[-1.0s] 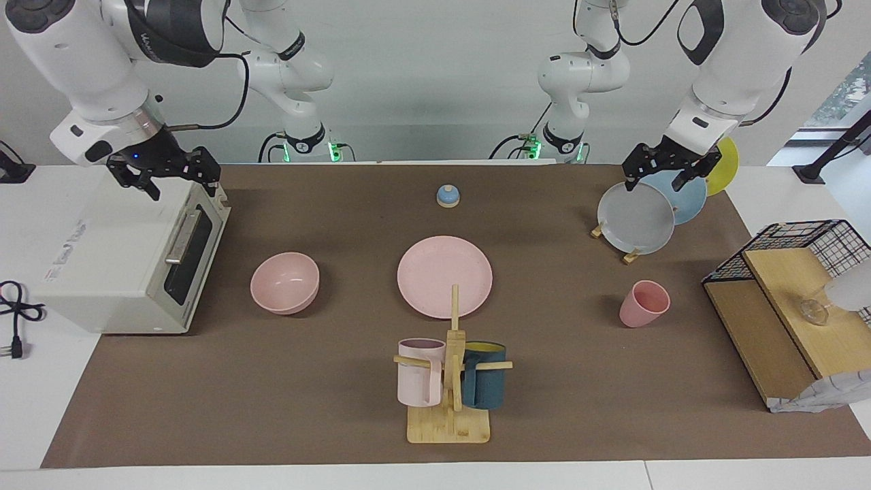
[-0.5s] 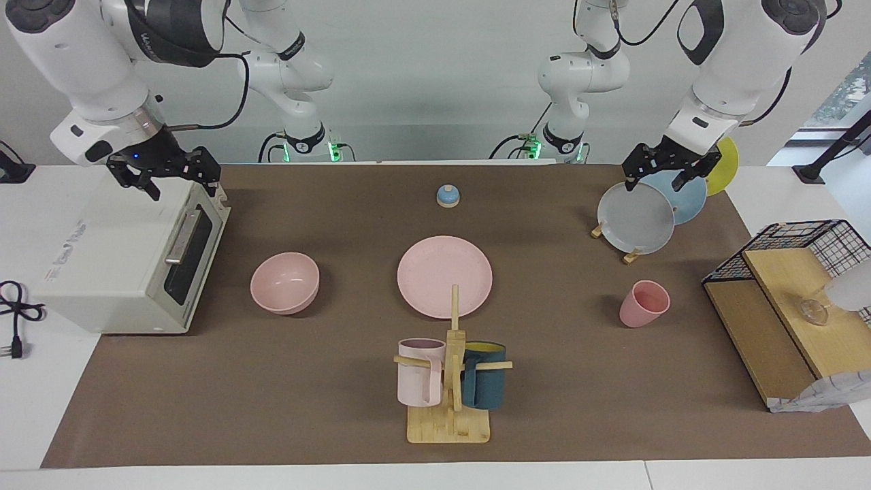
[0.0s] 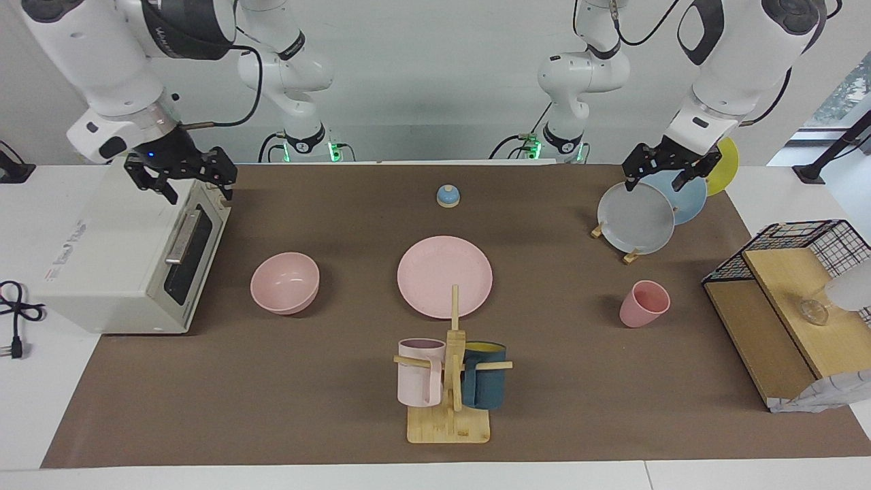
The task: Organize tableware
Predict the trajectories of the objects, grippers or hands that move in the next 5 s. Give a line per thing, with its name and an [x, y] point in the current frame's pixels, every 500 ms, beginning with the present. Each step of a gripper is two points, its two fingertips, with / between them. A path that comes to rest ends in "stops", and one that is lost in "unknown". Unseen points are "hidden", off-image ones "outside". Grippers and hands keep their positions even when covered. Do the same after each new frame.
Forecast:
pink bowl: [284, 283] [284, 283] [285, 283] [285, 283] [293, 280] [339, 263] [440, 254] [444, 264] stops
robot's left gripper: [631, 188]/[675, 187] [631, 188]/[675, 187] [631, 188]/[675, 187] [631, 188]/[675, 187] [632, 188]/[675, 187] [639, 196]/[682, 195] [627, 269]/[666, 267] [622, 293]/[661, 291] [618, 300]/[656, 299] [618, 303]/[640, 302] [635, 304]/[637, 304]
robot's right gripper: [177, 200]/[228, 197] [281, 270]/[325, 265] [304, 277]/[342, 272] [304, 278]/[329, 275] [319, 275]/[321, 275] [370, 255]/[372, 255] [472, 257]/[474, 257] [471, 266]/[473, 266] [470, 268]/[471, 268] [445, 263]/[467, 263] [293, 223]/[337, 222]

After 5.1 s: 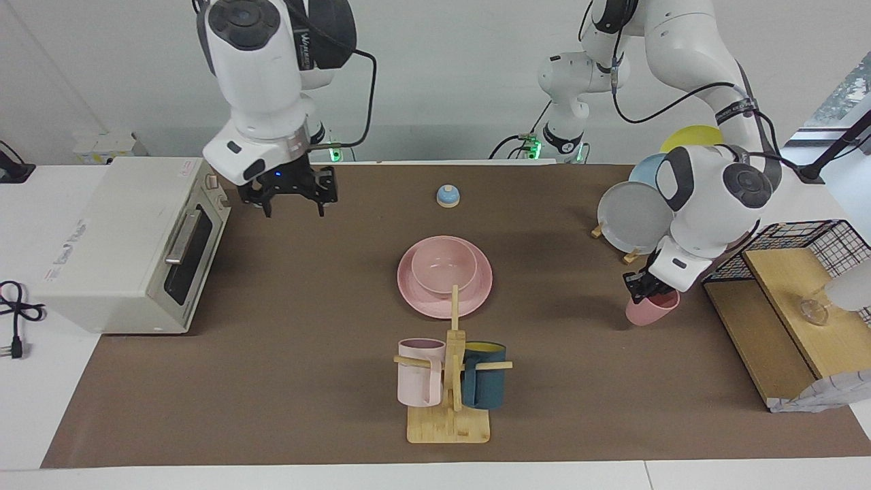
pink cup without handle: [652, 305] [596, 256] [502, 226] [453, 245] [450, 258] [448, 263] stops
robot's left gripper: [638, 301]/[640, 301] [578, 252]/[580, 252] [482, 226]/[484, 226] [436, 250]/[438, 250] [433, 268]/[435, 267] [433, 274]/[435, 273] [428, 275]/[456, 262] [531, 242]/[568, 226] [649, 205]/[691, 197] [625, 192]/[667, 187] [642, 179]/[687, 175]
robot's right gripper: [268, 212]/[317, 212] [195, 206]/[246, 209] [168, 201]/[217, 202] [166, 197]/[216, 196] [165, 197]/[215, 195] [159, 196]/[208, 195] [159, 192]/[207, 192] [157, 193]/[207, 192] [161, 194]/[210, 193] stops

